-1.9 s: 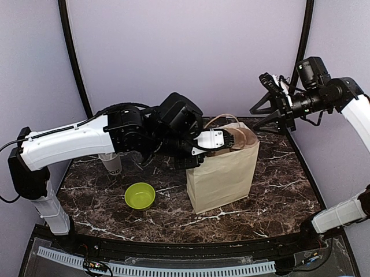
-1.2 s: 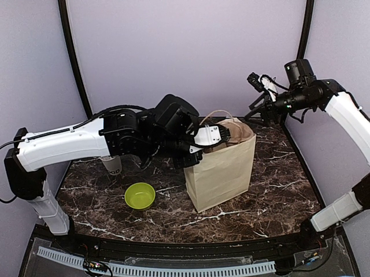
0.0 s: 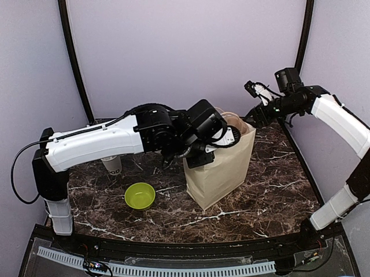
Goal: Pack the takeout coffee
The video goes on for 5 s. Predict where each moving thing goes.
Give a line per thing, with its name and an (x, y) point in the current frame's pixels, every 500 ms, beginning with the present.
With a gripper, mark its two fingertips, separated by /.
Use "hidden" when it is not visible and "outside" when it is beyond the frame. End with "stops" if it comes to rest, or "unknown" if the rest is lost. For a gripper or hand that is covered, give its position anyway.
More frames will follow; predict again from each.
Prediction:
cream paper bag: (219, 162) (217, 161) (212, 160) (212, 159) (217, 162) (229, 171) (237, 185) (228, 226) (227, 222) (233, 182) (246, 173)
brown cardboard cup carrier: (223, 136) (222, 138) (212, 140) hidden hidden hidden (228, 186) (237, 214) (235, 213) (231, 199) hidden
robot's left gripper: (206, 147)/(207, 150) (206, 139)/(212, 155) (184, 102)/(198, 127) (174, 103)/(192, 119) (199, 110)/(207, 116) (227, 144)/(227, 144) (237, 177)/(237, 177) (250, 198)/(250, 198) (246, 187)/(246, 188) (238, 131)/(238, 131) (236, 118)/(242, 124)
robot's right gripper: (243, 121)/(253, 113) (248, 118)/(257, 111) (248, 118)/(257, 111) (245, 119)/(253, 112) (246, 118)/(254, 110) (265, 110)/(274, 105) (264, 113)/(272, 109) (265, 118)/(274, 114) (268, 118)/(277, 113) stops

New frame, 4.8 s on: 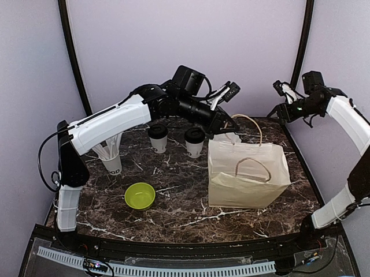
cream paper bag: (246, 174) (246, 171) (245, 169) (245, 168) (245, 168) (245, 168) (245, 167) stops
white coffee cup with black lid: (194, 143) (194, 143) (194, 143) (194, 143) (194, 143) (194, 143) (194, 143) (194, 143) (194, 143) (194, 143) (188, 135)
robot's left gripper: (236, 128)/(238, 130) (234, 109)/(243, 118) (213, 122)/(222, 133) (208, 122)/(217, 131) (197, 116)/(206, 125) (183, 113)/(195, 120) (188, 129)/(201, 137) (189, 129)/(203, 137) (190, 129)/(202, 137) (190, 130)/(201, 138) (186, 125)/(198, 134)
robot's right gripper: (268, 117)/(278, 113) (273, 107)/(283, 104) (274, 107)/(280, 101) (261, 120)/(260, 109) (252, 133)/(250, 124) (250, 131)/(250, 131) stops

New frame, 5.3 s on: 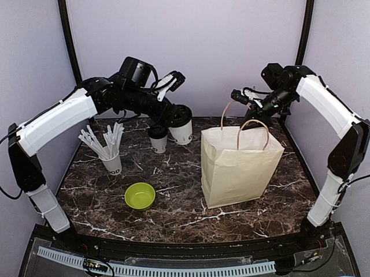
cream paper bag: (239, 164) (210, 156) (200, 153) (196, 152) stops
white coffee cup with black lid: (180, 125) (159, 106) (167, 100) (204, 133) (233, 194) (235, 198) stops
robot's left gripper: (172, 108)/(184, 118) (148, 88)/(162, 98) (143, 69)/(153, 81) (197, 105)/(198, 126) (234, 175)/(237, 194) (238, 181)/(242, 198) (247, 162)/(254, 186) (236, 96)/(249, 128) (173, 78)/(197, 93) (168, 73)/(193, 86) (168, 73)/(193, 86)
robot's right gripper: (241, 128)/(241, 128) (214, 120)/(214, 120) (209, 118)/(210, 113) (243, 109)/(243, 98) (270, 133)/(275, 125) (272, 146)/(277, 136) (273, 150)/(276, 140) (258, 174)/(256, 158) (244, 196)/(239, 178) (241, 197)/(236, 179) (242, 194)/(237, 174)

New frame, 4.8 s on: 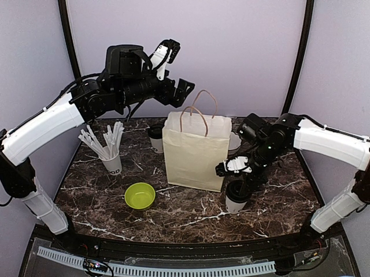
cream paper bag: (196, 152) (196, 152) (196, 152) (196, 152) (196, 152) (196, 152) (196, 152) (195, 152) (196, 152) (197, 155) (197, 163)
white coffee cup with black lid: (237, 197) (237, 197) (237, 197) (237, 197) (246, 188) (257, 154) (252, 114) (230, 109) (215, 125) (215, 144) (213, 162)
robot's left gripper: (168, 73)/(193, 86) (168, 73)/(193, 86) (168, 75)/(193, 88) (162, 69)/(186, 82) (174, 86)/(188, 99) (190, 103)/(195, 113) (195, 106)/(197, 109) (191, 107)/(192, 107) (193, 108)/(193, 108) (193, 109)/(194, 109) (191, 118)/(198, 122)
robot's right gripper: (241, 195)/(237, 176) (243, 197)/(238, 178) (243, 199)/(238, 181) (243, 200)/(238, 183) (251, 190)/(248, 173) (267, 161)/(269, 146) (262, 116)/(265, 101) (247, 104)/(245, 86) (220, 129)/(219, 110) (220, 154)/(217, 134) (223, 165)/(216, 144)

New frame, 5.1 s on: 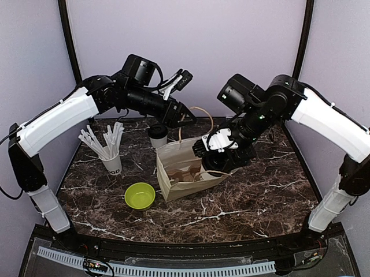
cream paper bag: (197, 166) (202, 185) (199, 176) (203, 184) (203, 188) (202, 187) stops
white coffee cup with black lid: (213, 167) (205, 187) (211, 178) (214, 178) (214, 178) (211, 177) (209, 178) (207, 178) stops
robot's left gripper: (187, 114)/(196, 121) (164, 97)/(178, 109) (168, 123)/(180, 133) (177, 135)/(187, 143) (177, 139)/(187, 147) (181, 146)/(189, 155) (180, 152)/(189, 160) (180, 152)/(189, 160) stops
robot's right gripper: (223, 171)/(214, 150) (215, 191)/(204, 169) (218, 187)/(209, 166) (223, 189)/(216, 168) (221, 190)/(213, 169) (219, 188)/(212, 168) (216, 189)/(208, 169) (216, 185)/(209, 165) stops

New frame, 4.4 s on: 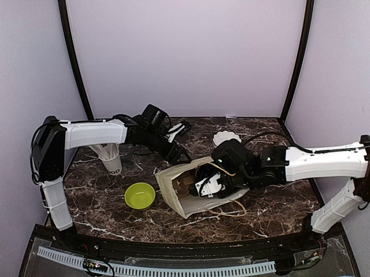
cream paper bag: (201, 185) (201, 185) (201, 185) (200, 184) (200, 180) (199, 175) (199, 173) (199, 173) (196, 172) (194, 171) (193, 170)
white coffee cup with black lid: (206, 176) (205, 176) (205, 176) (205, 176) (204, 173) (204, 171) (203, 171) (202, 173) (200, 174) (199, 173) hidden
robot's left gripper: (182, 154)/(190, 162) (182, 154)/(190, 162) (181, 155)/(190, 163) (174, 152)/(185, 159) (175, 156)/(185, 162) (176, 158)/(185, 163) (178, 160)/(186, 165) (183, 166)/(189, 169) (187, 170)/(190, 173) (180, 167)/(187, 171) (172, 141)/(182, 146)
robot's right gripper: (214, 185)/(207, 166) (213, 185)/(206, 167) (212, 184)/(206, 165) (212, 184)/(206, 166) (211, 183)/(205, 164) (208, 180)/(202, 161) (206, 176)/(201, 158) (206, 178)/(200, 161) stops

